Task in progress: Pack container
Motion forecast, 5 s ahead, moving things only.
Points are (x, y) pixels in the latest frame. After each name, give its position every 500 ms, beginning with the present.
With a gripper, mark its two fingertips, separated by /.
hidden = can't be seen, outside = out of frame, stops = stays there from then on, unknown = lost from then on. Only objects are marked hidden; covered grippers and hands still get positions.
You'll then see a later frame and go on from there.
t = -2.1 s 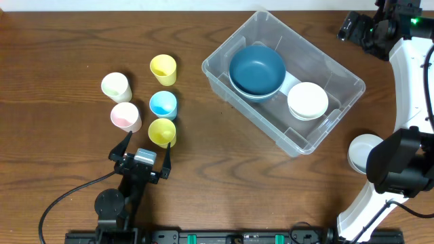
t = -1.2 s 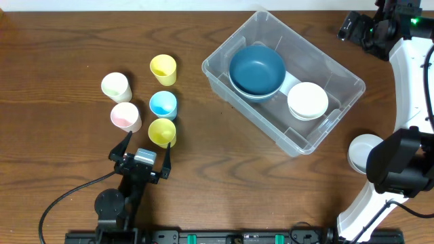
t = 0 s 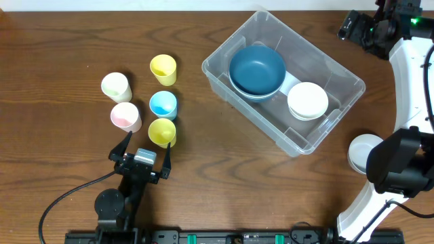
yellow bowl: hidden (417, 94) (417, 94) (417, 94) (417, 94) (417, 94) (417, 94) (420, 106) (418, 96) (382, 81) (335, 74)
robot's right gripper: (342, 29)/(372, 45) (364, 33)/(395, 52) (430, 66)/outside outside outside (424, 103)/(430, 132) (422, 110)/(426, 130) (430, 125)/(430, 125) (431, 113)/(431, 113) outside (334, 58)/(334, 58)

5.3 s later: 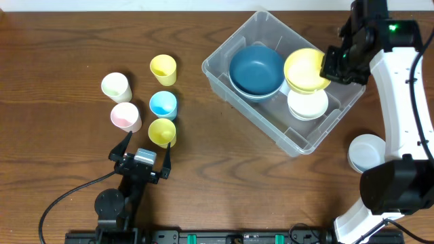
yellow bowl: (307, 70) (313, 77) (316, 84) (313, 92) (312, 97) (308, 97) stops
robot's right gripper: (328, 79)/(328, 79) (337, 90)/(337, 90) (339, 88)/(339, 88) (335, 97)/(335, 97) (332, 99)/(335, 100) (327, 99)/(328, 100) (322, 100)/(327, 102) (309, 93)/(332, 101) (308, 85)/(335, 94) (388, 91)/(415, 117) (366, 136)/(383, 164)

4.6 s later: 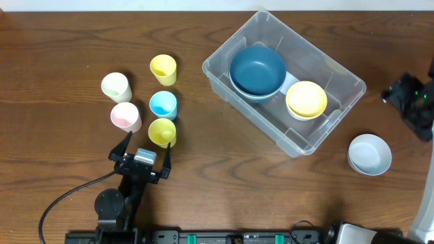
light grey bowl: (370, 155) (370, 155) (370, 155) (370, 154) (373, 151) (364, 124) (331, 88) (313, 78) (309, 91) (307, 99) (307, 99)
robot's right gripper: (391, 100)/(417, 127) (367, 141)/(382, 168) (365, 162)/(374, 191) (367, 167)/(372, 188) (374, 175)/(374, 175) (424, 100)/(424, 100) (345, 77)/(345, 77) (330, 91)/(330, 91) (320, 93)/(333, 101) (326, 52)/(359, 68) (429, 56)/outside

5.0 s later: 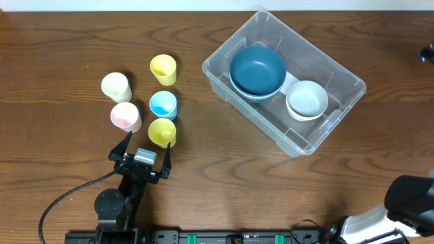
robot's left gripper: (133, 132)/(168, 143) (133, 132)/(168, 143) (133, 132)/(168, 143) (133, 132)/(168, 143) (133, 132)/(168, 143) (133, 132)/(168, 143) (133, 132)/(168, 143) (133, 132)/(168, 143) (123, 134)/(159, 140) (105, 111)/(145, 112) (96, 101)/(136, 97)
robot's right gripper: (429, 61)/outside (428, 94)/outside stops

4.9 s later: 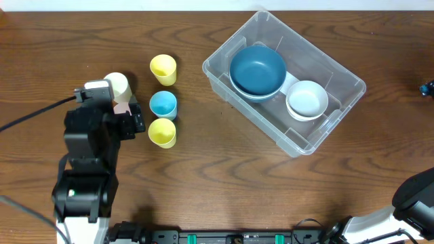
pink cup: (126, 117) (126, 117) (126, 117) (126, 117) (126, 117) (126, 117) (126, 117) (128, 119) (128, 121) (180, 111) (233, 102)
robot's left gripper: (93, 102)/(134, 97) (89, 107)/(124, 94) (86, 106)/(120, 90) (86, 108)/(121, 93) (97, 123)/(127, 105) (87, 140)/(113, 117) (99, 140)/(124, 119) (108, 135)/(120, 125) (115, 127)/(115, 126) (108, 107)/(108, 107) (196, 75)/(197, 75)

